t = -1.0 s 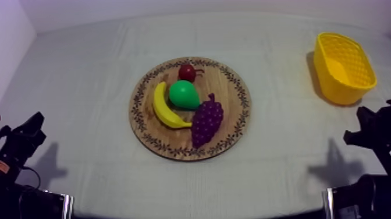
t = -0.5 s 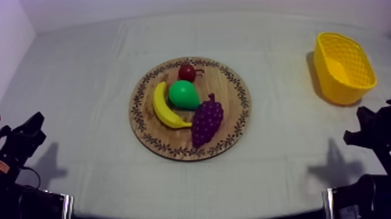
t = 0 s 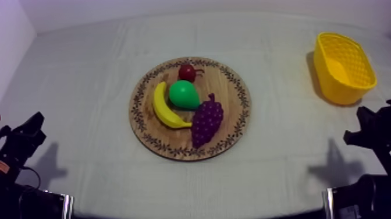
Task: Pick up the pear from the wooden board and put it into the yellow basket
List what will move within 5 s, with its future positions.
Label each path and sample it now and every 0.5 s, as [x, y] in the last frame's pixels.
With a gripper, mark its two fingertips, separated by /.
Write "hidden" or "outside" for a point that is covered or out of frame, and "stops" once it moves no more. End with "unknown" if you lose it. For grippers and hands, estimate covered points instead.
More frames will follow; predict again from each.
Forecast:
right gripper: [357, 112]/[360, 107] [357, 112]/[360, 107] [358, 110]/[361, 104] [369, 53]/[372, 46] outside [259, 46]/[257, 40] [243, 69]/[240, 63] [216, 85]/[213, 79] [188, 100]/[189, 89] [181, 111]/[185, 90] [179, 112]/[184, 87]

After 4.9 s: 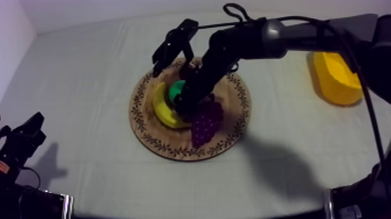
green pear: [184, 95] [184, 95] [186, 94] [226, 27] [275, 11] [328, 30] [346, 45] [340, 59] [335, 70] stops
right gripper: [179, 113]/[185, 87] [177, 110]/[183, 86] [180, 108]/[185, 85] outside outside [340, 36]/[338, 19] [340, 42]/[338, 25] [339, 52]/[337, 34] [340, 62]/[339, 44] [345, 80]/[349, 64] [350, 98]/[359, 84]

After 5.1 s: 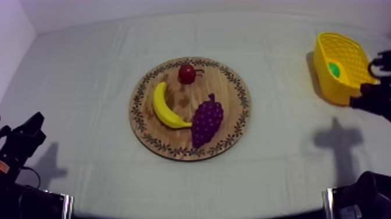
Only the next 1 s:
right gripper: [351, 102]/[361, 87] [346, 143]/[359, 106] [357, 115]/[360, 109]

